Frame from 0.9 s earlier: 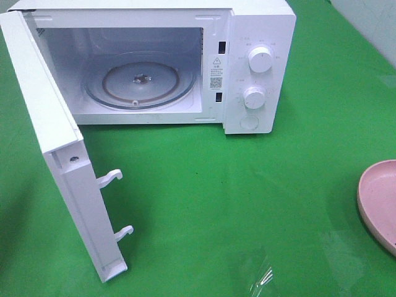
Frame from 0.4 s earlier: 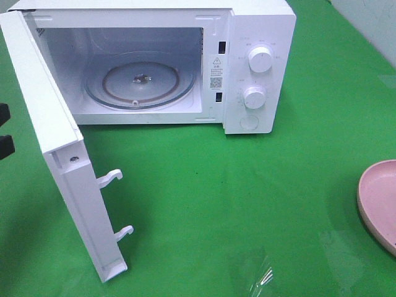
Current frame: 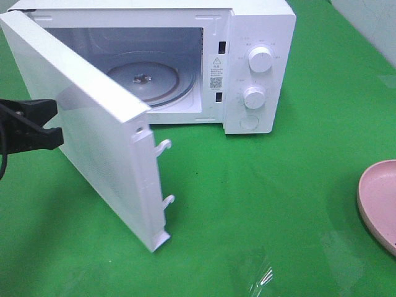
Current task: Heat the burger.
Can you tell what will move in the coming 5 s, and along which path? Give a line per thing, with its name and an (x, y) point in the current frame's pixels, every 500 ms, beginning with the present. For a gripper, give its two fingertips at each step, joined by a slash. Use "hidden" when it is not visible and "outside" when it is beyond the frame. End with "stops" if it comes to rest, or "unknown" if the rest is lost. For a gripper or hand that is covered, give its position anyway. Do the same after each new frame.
white microwave door: (88, 124) (126, 92) (126, 79) (126, 76) stops
black gripper: (62, 137)/(56, 108) (123, 114)/(107, 87) (179, 98)/(158, 72) (212, 90)/(190, 67) (230, 90)/(208, 68) (236, 108)/(222, 88) (221, 159)/(219, 129) (162, 166)/(124, 146) outside outside outside

